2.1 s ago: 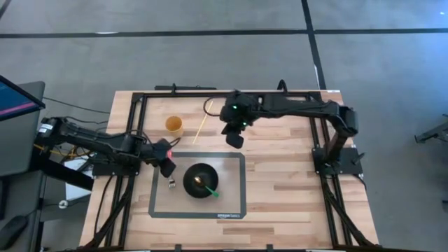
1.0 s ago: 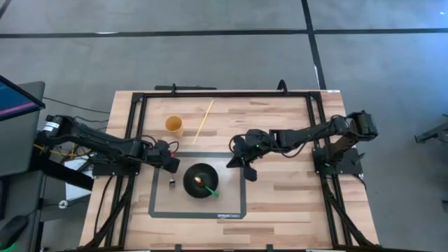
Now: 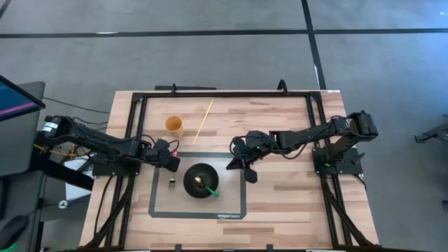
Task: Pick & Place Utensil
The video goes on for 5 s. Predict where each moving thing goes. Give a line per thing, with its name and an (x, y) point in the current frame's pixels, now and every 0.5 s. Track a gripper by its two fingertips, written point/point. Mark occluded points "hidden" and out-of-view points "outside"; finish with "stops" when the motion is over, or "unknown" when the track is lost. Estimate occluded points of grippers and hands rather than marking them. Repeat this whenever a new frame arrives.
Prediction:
fork with orange handle: (174, 170) (175, 170) (175, 171) (175, 171) (175, 170) (175, 170) (176, 164) (175, 153) (191, 160) (206, 170) (209, 175)
robot's left gripper: (173, 162)/(173, 162) (175, 167)/(177, 167) (179, 172)/(181, 173) (169, 164)/(172, 165) (171, 169)/(174, 170) (172, 168)/(175, 169) (175, 165)/(175, 165) (179, 153)/(179, 153) (203, 155)/(203, 155) (211, 170)/(211, 170) (211, 175)/(211, 175)

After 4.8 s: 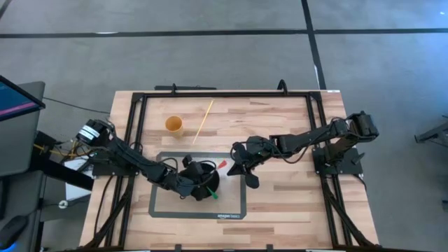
orange cup: (174, 127) (174, 127) (174, 127) (174, 127) (174, 127) (174, 127) (175, 128) (175, 129) (176, 131) (172, 158) (171, 166)
robot's left gripper: (210, 174)/(211, 174) (211, 175)/(211, 176) (211, 172)/(212, 175) (193, 139)/(194, 143) (176, 127)/(177, 130) (176, 128)/(177, 132) (173, 122)/(176, 125) (176, 130)/(177, 133) (179, 134)/(179, 134) (177, 162)/(177, 162) (177, 167)/(177, 168)
robot's right gripper: (227, 175)/(227, 175) (227, 175)/(227, 175) (227, 175)/(227, 175) (223, 169)/(223, 169) (220, 164)/(219, 160) (221, 163)/(221, 159) (221, 163)/(221, 159) (221, 163)/(221, 159) (221, 163)/(221, 159) (219, 155)/(219, 151) (218, 138)/(218, 134)

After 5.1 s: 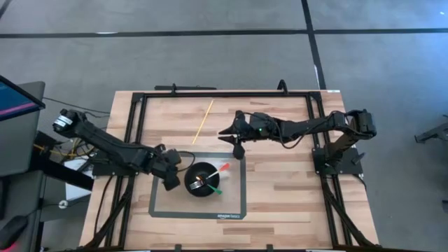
yellow straw: (203, 122) (203, 122) (203, 122) (203, 122) (203, 122) (203, 122) (203, 122) (206, 118) (205, 115) (181, 145) (182, 149)
robot's left gripper: (176, 166)/(177, 168) (177, 156)/(179, 160) (175, 140)/(177, 145) (175, 132)/(178, 136) (186, 128)/(189, 132) (204, 125)/(207, 128) (199, 123)/(202, 126) (200, 126)/(201, 128) (196, 123)/(196, 123) (179, 146)/(179, 146) (180, 155)/(180, 155)
robot's right gripper: (218, 138)/(218, 134) (218, 146)/(218, 140) (210, 132)/(210, 122) (201, 133)/(201, 126) (219, 141)/(219, 135) (233, 143)/(232, 137) (241, 122)/(242, 117) (241, 135)/(242, 130) (241, 147)/(241, 142) (239, 150)/(239, 145) (237, 148)/(237, 143)

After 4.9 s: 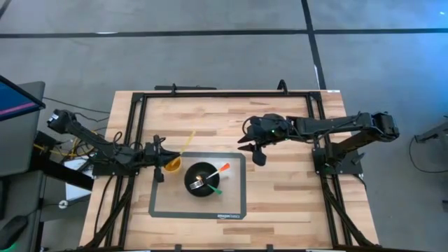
robot's left gripper: (180, 155)/(180, 155) (182, 158)/(182, 158) (182, 158)/(182, 158) (182, 158)/(182, 158) (182, 156)/(182, 159) (182, 156)/(182, 159) (182, 156)/(182, 156) (181, 155)/(181, 155) (181, 154)/(181, 154) (178, 138)/(178, 139) (175, 117)/(175, 117)
robot's right gripper: (238, 149)/(238, 143) (216, 136)/(216, 131) (195, 148)/(195, 146) (194, 146)/(194, 146) (193, 147)/(193, 147) (194, 154)/(194, 154) (206, 138)/(206, 138) (208, 130)/(208, 130) (196, 136)/(196, 135) (211, 129)/(211, 129) (209, 129)/(209, 129)

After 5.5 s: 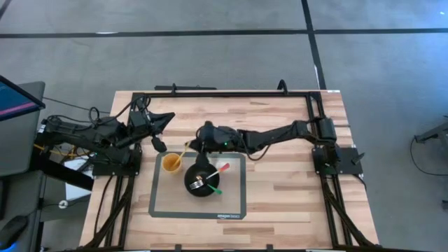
robot's left gripper: (174, 113)/(175, 113) (175, 114)/(175, 114) (185, 126)/(185, 126) (174, 128)/(174, 128) (170, 136)/(170, 136) (173, 143)/(173, 143) stops
robot's right gripper: (186, 141)/(186, 141) (189, 131)/(189, 131) (226, 119)/(226, 119) (253, 128)/(253, 128) (267, 142)/(267, 142) (273, 143)/(273, 143) (278, 144)/(278, 144) (282, 139)/(282, 139) (281, 135)/(281, 135) stops

